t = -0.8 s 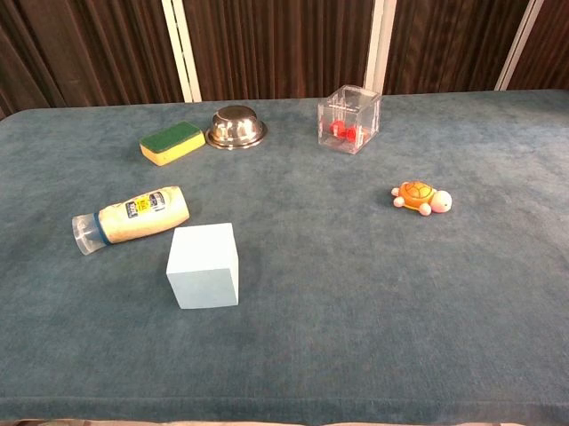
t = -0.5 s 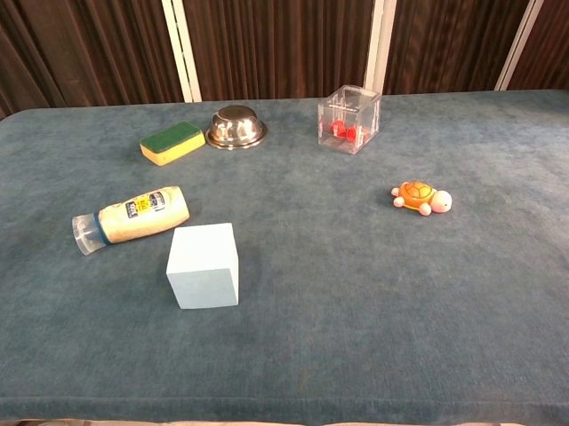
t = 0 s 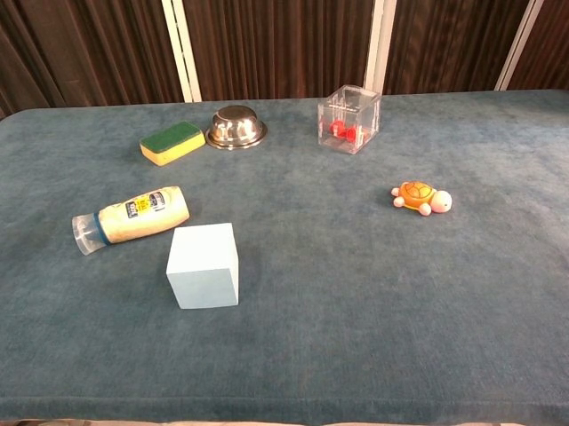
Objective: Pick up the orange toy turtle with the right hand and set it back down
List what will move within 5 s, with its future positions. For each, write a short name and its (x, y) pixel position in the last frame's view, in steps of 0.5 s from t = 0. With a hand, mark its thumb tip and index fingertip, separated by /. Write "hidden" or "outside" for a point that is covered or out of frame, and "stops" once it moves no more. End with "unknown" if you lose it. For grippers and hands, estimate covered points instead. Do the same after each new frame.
orange toy turtle: (421, 198) (421, 198) (421, 198) (421, 198) (428, 196) (434, 193) (443, 193) (455, 201) (455, 201) (456, 201) (460, 202)
right robot hand: outside (513, 201)/(493, 159) (450, 207)/(435, 169) (407, 210)/(397, 180) (411, 204)/(405, 185) (414, 198)/(410, 187) (423, 198)/(416, 184) (449, 221)/(429, 163) (456, 215)/(433, 162) (443, 210)/(433, 180) (437, 203)/(437, 189)

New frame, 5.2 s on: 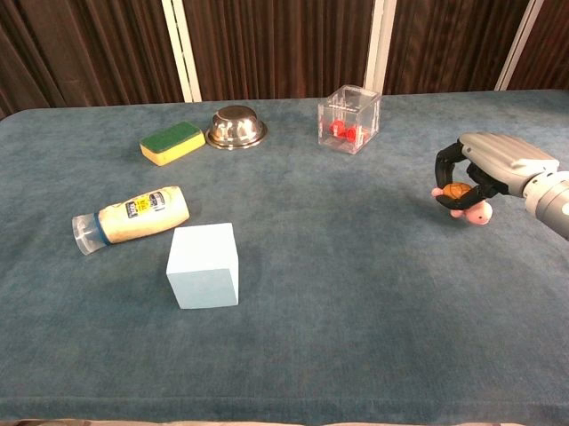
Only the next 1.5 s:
right robot hand: (437, 198)/(441, 187) (440, 197)/(445, 186) (458, 217)/(464, 162) (558, 203)/(558, 111)

